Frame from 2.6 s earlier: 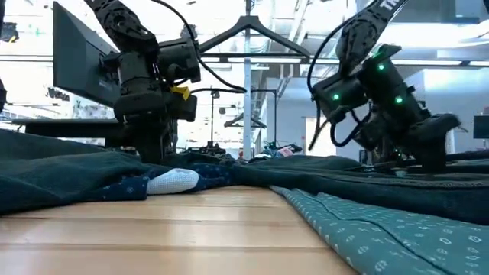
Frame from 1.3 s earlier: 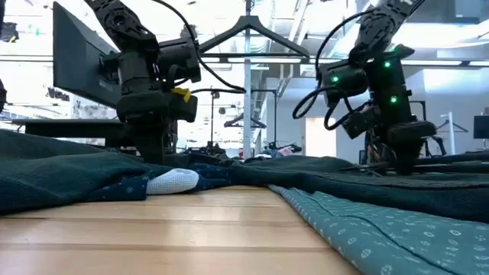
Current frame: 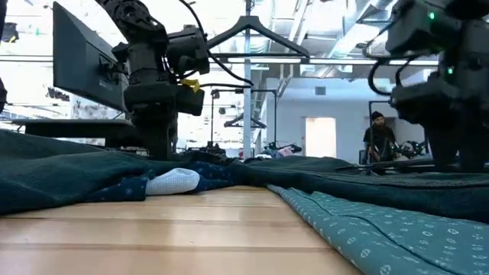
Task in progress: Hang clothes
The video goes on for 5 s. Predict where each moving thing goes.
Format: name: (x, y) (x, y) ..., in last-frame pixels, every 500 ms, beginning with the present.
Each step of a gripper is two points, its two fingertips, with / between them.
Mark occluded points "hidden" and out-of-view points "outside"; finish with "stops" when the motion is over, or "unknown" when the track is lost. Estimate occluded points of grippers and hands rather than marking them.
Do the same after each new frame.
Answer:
dark denim jeans: (371, 185) (371, 184) (377, 174) (382, 164) (358, 114) (333, 125) (298, 96) (272, 125) (243, 152) (231, 166) (226, 156)
teal patterned shirt: (397, 228) (387, 228) (369, 230) (351, 233) (338, 227) (318, 244) (264, 205) (203, 219) (173, 216) (174, 217) (170, 215)
left gripper: (158, 164)/(167, 163) (158, 164)/(167, 163) (155, 164)/(164, 162) (152, 163)/(161, 162) (175, 120)/(180, 118) (193, 81)/(196, 79) outside outside outside outside outside
right gripper: (442, 174)/(472, 179) (416, 165)/(444, 168) (407, 132)/(424, 134) (397, 99)/(405, 99) (311, 48)/(318, 48) (243, 34)/(250, 34) (198, 14)/(204, 15) (149, 23)/(155, 25) (141, 8)/(148, 12) (112, 31)/(143, 53) (122, 10)/(163, 31)

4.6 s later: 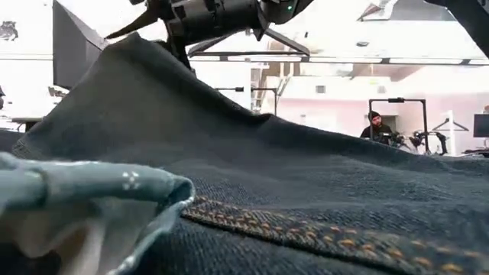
dark denim jeans: (229, 168) (225, 153) (231, 157) (236, 161) (241, 164) (241, 164) (241, 164) (173, 97) (114, 83) (103, 84) (103, 84)
teal patterned shirt: (176, 218) (168, 214) (176, 214) (184, 214) (191, 214) (191, 214) (191, 214) (215, 205) (222, 202) stops
right gripper: (105, 38)/(141, 65) (126, 3)/(168, 23) (193, 8)/(230, 22) (261, 13)/(291, 21) (338, 41)/(362, 45) (454, 160)/(468, 167) (484, 183)/(487, 188) outside outside outside outside

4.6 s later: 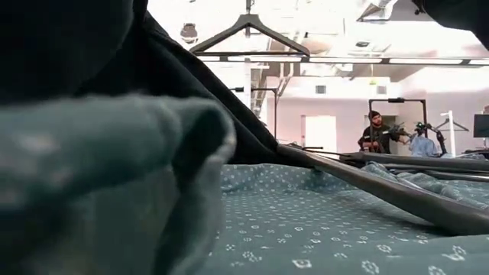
dark denim jeans: (103, 84) (103, 84) (106, 84) (107, 84) (107, 84) (107, 84) (115, 81) (127, 76) (130, 76) (131, 76) (138, 76)
teal patterned shirt: (222, 202) (222, 202) (222, 202) (222, 202) (222, 202) (222, 202) (222, 202) (222, 202) (222, 198) (223, 192) (229, 190)
black clothes hanger: (382, 188) (384, 188) (385, 188) (386, 188) (387, 188) (387, 188) (388, 191) (391, 194) (394, 192) (398, 185) (400, 153)
black clothes hanger: (413, 163) (413, 163) (413, 163) (413, 163) (413, 163) (413, 163) (413, 166) (413, 169) (413, 169) (413, 166) (418, 153)
right gripper: outside outside outside (253, 18)/(258, 15) (274, 60)/(290, 60) (282, 107)/(299, 113) (268, 144)/(274, 152) (263, 164)/(269, 170) (259, 163)/(265, 167) (263, 154)/(269, 157) (281, 101)/(287, 104)

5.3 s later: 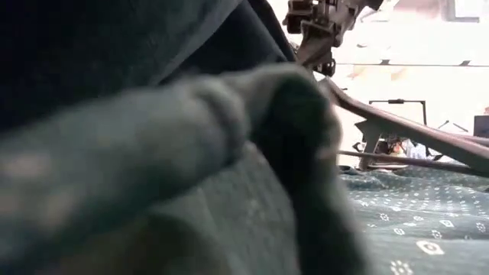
dark denim jeans: (141, 76) (141, 76) (141, 76) (155, 78) (168, 80) (180, 80) (180, 80) (180, 80) (180, 80) (185, 85) (192, 93)
black clothes hanger: (401, 134) (397, 147) (401, 137) (392, 116) (382, 95) (455, 80) (455, 145) (444, 159) stops
black clothes hanger: (420, 145) (424, 150) (420, 148) (430, 144) (439, 139) (470, 128) (466, 163) (458, 174) stops
right gripper: (292, 69)/(297, 72) (290, 70)/(296, 73) (295, 61)/(300, 64) (316, 35)/(333, 44) (336, 9)/(365, 23) (387, 31)/(405, 28) (400, 95)/(416, 109) (358, 85)/(373, 94) (348, 102)/(372, 110) (345, 132)/(369, 142) (348, 147)/(367, 156)

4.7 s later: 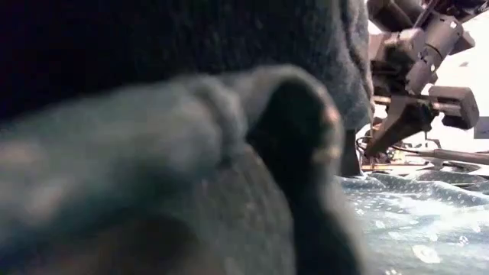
dark denim jeans: (187, 88) (195, 97) (202, 106) (210, 115) (202, 120) (199, 104) (197, 80) (190, 80) (180, 82) (169, 85) (163, 86)
teal patterned shirt: (233, 189) (229, 194) (225, 198) (222, 202) (200, 197) (206, 205) (221, 216) (197, 208) (195, 207) (202, 210) (202, 210)
black clothes hanger: (443, 159) (443, 159) (443, 159) (443, 159) (443, 159) (442, 144) (442, 125) (446, 133) (441, 146) (435, 157) (433, 157)
black clothes hanger: (458, 174) (458, 174) (458, 174) (458, 174) (458, 174) (460, 169) (462, 163) (459, 171) (458, 175) stops
right gripper: (344, 145)/(366, 156) (350, 148)/(367, 157) (357, 151)/(369, 157) (363, 154)/(371, 158) (367, 155)/(373, 159) (363, 125)/(371, 129) (357, 89)/(370, 93) (367, 113)/(385, 110) (349, 94)/(371, 81) (323, 78)/(345, 64) (314, 109)/(330, 109)

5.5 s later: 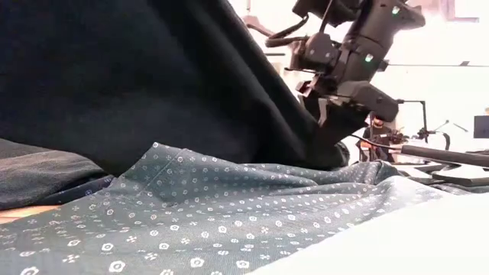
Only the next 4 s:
dark denim jeans: (157, 88) (160, 84) (136, 90) (111, 96) (94, 101) (92, 100) (94, 105) (84, 117) (84, 121)
right gripper: (304, 141)/(315, 154) (296, 82)/(302, 87) (247, 83)/(253, 86) (196, 93)/(203, 96) (167, 95)/(179, 105) (160, 77)/(176, 96) (183, 62)/(195, 79) (208, 42)/(221, 48) outside

